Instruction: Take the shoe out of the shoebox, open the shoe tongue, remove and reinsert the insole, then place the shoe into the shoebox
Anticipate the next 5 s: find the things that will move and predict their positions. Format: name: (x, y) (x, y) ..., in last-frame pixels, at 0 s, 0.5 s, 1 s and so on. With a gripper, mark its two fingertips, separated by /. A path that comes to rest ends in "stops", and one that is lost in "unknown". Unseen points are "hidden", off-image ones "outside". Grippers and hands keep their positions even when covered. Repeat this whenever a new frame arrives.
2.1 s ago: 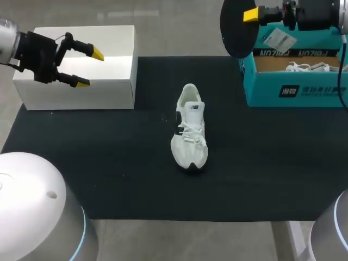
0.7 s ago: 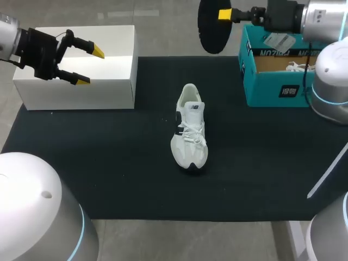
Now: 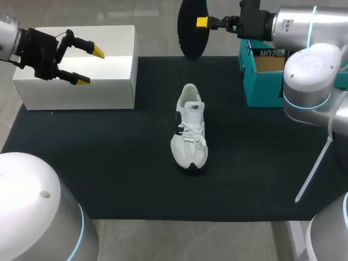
black insole: (194, 11) (194, 11) (196, 22) (198, 33) (198, 43) (195, 51) (192, 59) (190, 66) (189, 76) (190, 84) (190, 88)
robot's right gripper: (197, 23)/(198, 23) (197, 23)/(198, 23) (201, 52)/(202, 52) (200, 56)/(200, 56) (198, 57)/(198, 57) (193, 65)/(194, 65) (197, 71)/(197, 71) (192, 81)/(192, 81) (192, 90)/(193, 89) (192, 99)/(192, 99) (193, 100)/(194, 100)

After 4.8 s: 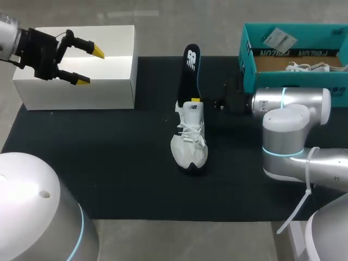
black insole: (189, 88) (192, 89) (191, 89) (190, 96) (190, 98) (189, 100) (189, 104) (189, 107) (188, 117) (188, 117) (188, 122)
robot's right gripper: (192, 102)/(192, 102) (192, 96)/(197, 95) (194, 95)/(195, 94) (194, 105)/(194, 105) (193, 90)/(196, 89) (192, 98)/(192, 97) (191, 100)/(193, 99) (192, 90)/(193, 90) (189, 106)/(189, 106) (188, 96)/(192, 94) (187, 98)/(188, 98)

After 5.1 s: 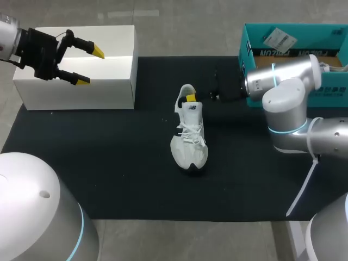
robot's right gripper: (187, 100)/(187, 100) (187, 98)/(190, 97) (185, 93)/(194, 88) (186, 89)/(194, 87) (190, 85)/(190, 85) (184, 87)/(184, 87) (183, 94)/(183, 94) (187, 99)/(187, 99) (185, 107)/(185, 107) (185, 110)/(185, 110) (188, 113)/(189, 113)

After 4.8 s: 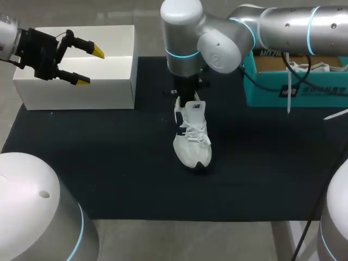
robot's right gripper: (187, 108)/(187, 108) (188, 118)/(188, 118) (191, 105)/(191, 105) (188, 108)/(188, 108) (189, 107)/(189, 107) (188, 113)/(188, 113) (184, 115)/(196, 113) (179, 117)/(204, 113) (176, 115)/(200, 110) (185, 115)/(190, 114) (193, 122)/(193, 122)

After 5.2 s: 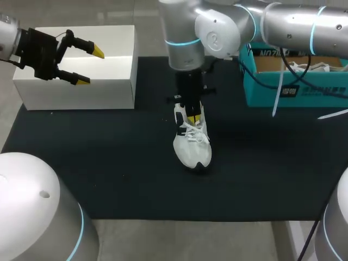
robot's right gripper: (194, 123)/(194, 123) (190, 106)/(190, 105) (178, 88)/(178, 87) (180, 88)/(180, 88) (181, 87)/(181, 87) (190, 85)/(190, 85) (192, 78)/(192, 78) (191, 83)/(191, 82) (190, 91)/(192, 82) (188, 100)/(191, 86) (189, 104)/(190, 91)

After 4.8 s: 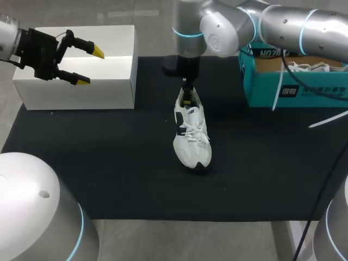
white sneaker: (192, 128) (192, 129) (198, 105) (204, 81) (209, 60) (210, 48) (210, 41) (217, 39) (245, 34) (280, 25) (310, 19)
robot's right gripper: (188, 103)/(190, 90) (189, 100)/(190, 95) (188, 93)/(188, 91) (196, 60)/(196, 57) (205, 22)/(206, 19) (204, 8)/(204, 5) (204, 8)/(205, 5) (209, 9)/(209, 6) (234, 4)/(234, 1) outside outside

